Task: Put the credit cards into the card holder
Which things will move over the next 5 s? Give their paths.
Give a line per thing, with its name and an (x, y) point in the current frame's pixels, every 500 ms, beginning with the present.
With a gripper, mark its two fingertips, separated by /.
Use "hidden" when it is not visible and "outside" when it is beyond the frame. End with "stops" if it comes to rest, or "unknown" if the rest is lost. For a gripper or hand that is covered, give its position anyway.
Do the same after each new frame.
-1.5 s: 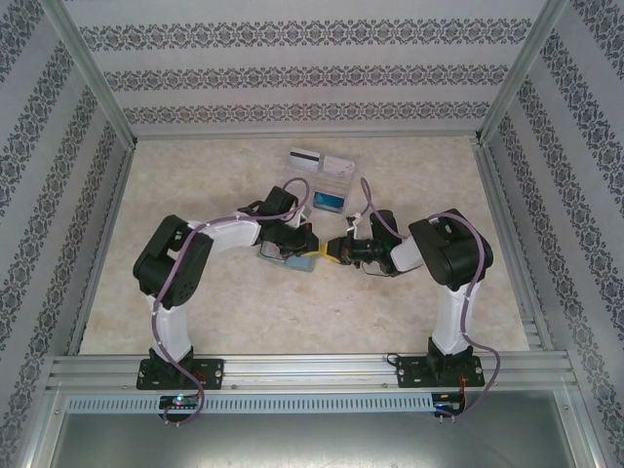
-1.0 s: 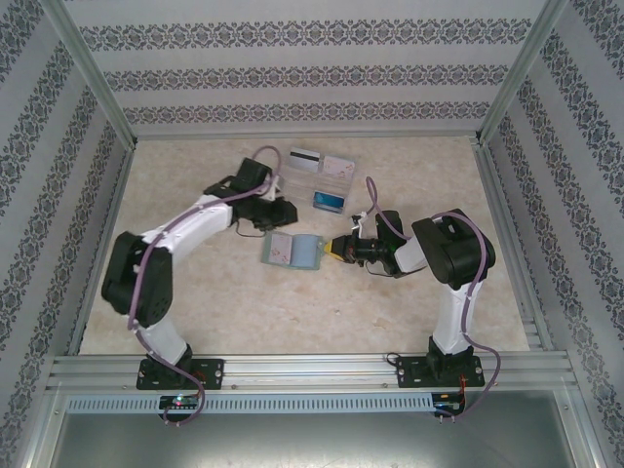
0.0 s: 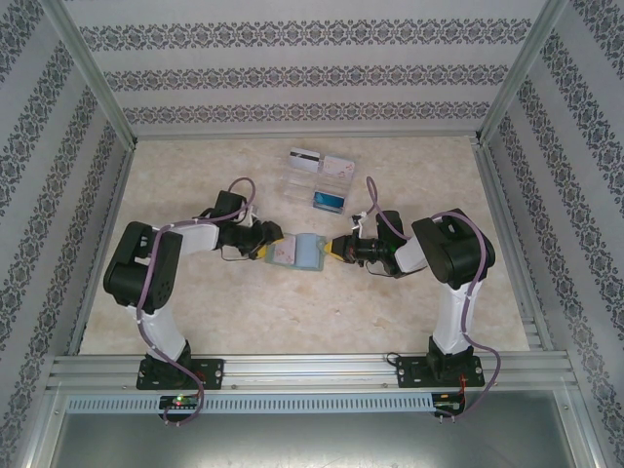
green card holder: (295, 251) (300, 251) (305, 251) stops
robot's left gripper: (272, 249)/(284, 240) (300, 232)/(312, 224) (304, 247)/(315, 240) (305, 247)/(313, 243) (306, 247)/(310, 245) (306, 248)/(310, 246) (308, 247)/(309, 247) (308, 247)/(309, 247) (308, 248)/(309, 247) (308, 248)/(309, 247) (302, 245)/(309, 243)
robot's right gripper: (326, 249)/(326, 250) (325, 249)/(325, 250) (325, 245)/(329, 249) (326, 249)/(335, 249) (326, 251)/(332, 251) (337, 249)/(341, 249) (335, 246)/(346, 246) (323, 246)/(335, 244) (334, 247)/(340, 246) (318, 246)/(325, 243) (338, 228)/(347, 228)

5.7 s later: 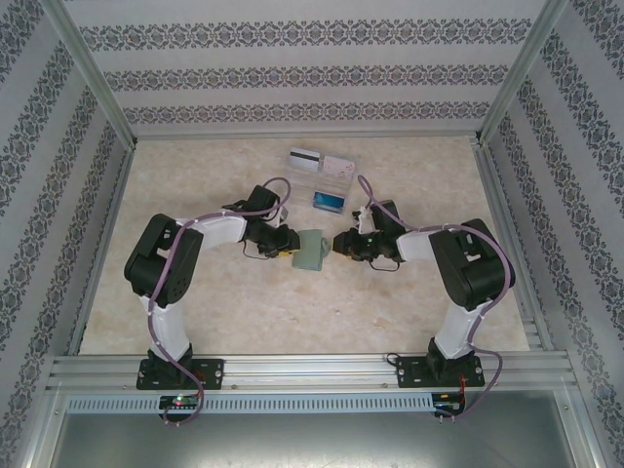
robot's left gripper: (291, 252)/(299, 249) (296, 252)/(303, 251) (295, 253)/(303, 252) (297, 253)/(305, 253) (297, 253)/(306, 253) (298, 253)/(307, 254) (297, 253)/(308, 254) (296, 255)/(309, 254) (297, 249)/(311, 248) (303, 240)/(316, 237) (304, 240)/(317, 239)

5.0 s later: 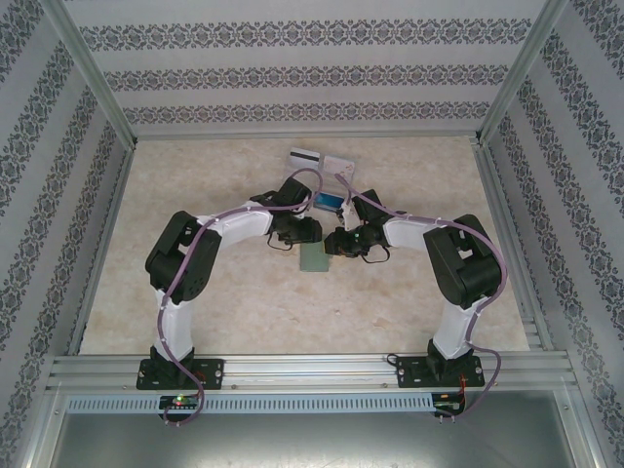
robot's left gripper: (304, 240)/(317, 239) (296, 238)/(311, 239) (298, 257)/(315, 255) (294, 253)/(310, 252) (296, 253)/(312, 253) (296, 253)/(312, 253) (296, 253)/(312, 252) (297, 253)/(312, 253) stops
robot's right gripper: (325, 251)/(330, 252) (325, 251)/(331, 252) (325, 251)/(331, 252) (336, 235)/(343, 238) (328, 246)/(334, 250) (322, 246)/(327, 249) (325, 248)/(331, 251) (324, 245)/(327, 246) (322, 250)/(325, 251) stops

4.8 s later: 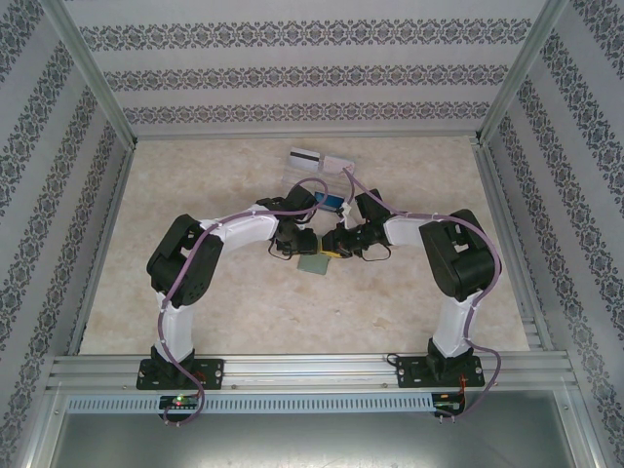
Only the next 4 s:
robot's left gripper: (302, 253)/(312, 253) (302, 253)/(312, 253) (304, 253)/(308, 253) (305, 253)/(308, 253) (312, 252)/(315, 252) (299, 230)/(317, 229) (193, 213)/(226, 200) (156, 237)/(191, 226) (176, 227)/(210, 225)
robot's right gripper: (319, 250)/(322, 252) (318, 250)/(321, 252) (317, 252)/(320, 253) (316, 253)/(319, 253) (321, 252)/(325, 252) (357, 210)/(372, 211) (414, 194)/(448, 200) (425, 215)/(460, 223) (411, 212)/(445, 216)

